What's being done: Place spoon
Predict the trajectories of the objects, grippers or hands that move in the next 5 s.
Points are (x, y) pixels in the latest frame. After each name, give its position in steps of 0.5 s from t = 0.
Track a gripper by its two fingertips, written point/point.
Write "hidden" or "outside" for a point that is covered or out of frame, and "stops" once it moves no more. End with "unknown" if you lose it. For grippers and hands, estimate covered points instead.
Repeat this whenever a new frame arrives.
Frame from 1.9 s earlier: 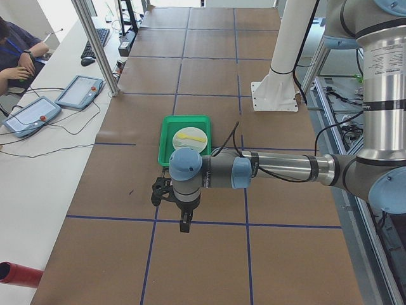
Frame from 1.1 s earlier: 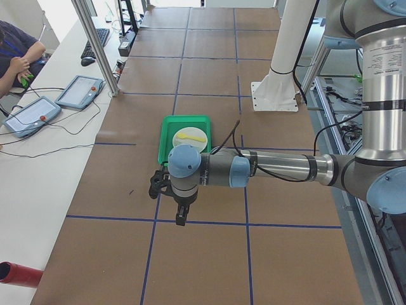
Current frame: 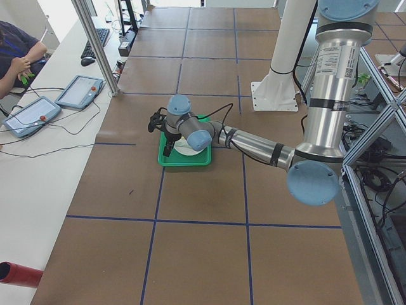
yellow plastic spoon: hidden (191, 137) (191, 137) (191, 137) (191, 137) (191, 137) (191, 137) (188, 132) (183, 125) stops
robot gripper: (166, 156)/(167, 152) (176, 146)/(177, 142) (181, 143)/(182, 139) (186, 142)/(187, 138) (188, 142)/(189, 138) (189, 141)/(189, 138) (189, 140)/(189, 138) (187, 134)/(187, 132) (184, 127)/(184, 125) stops

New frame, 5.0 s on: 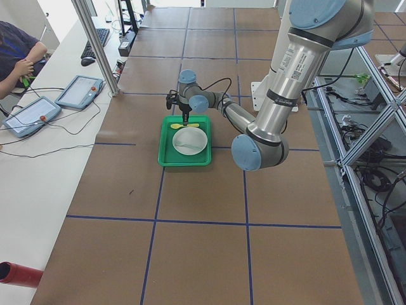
robot gripper: (185, 126)/(185, 123) (184, 125)/(184, 122) (174, 140)/(174, 136) (162, 159)/(163, 154) (167, 182)/(168, 177) (174, 207)/(175, 200) (181, 231)/(182, 224) (184, 233)/(185, 226) stops

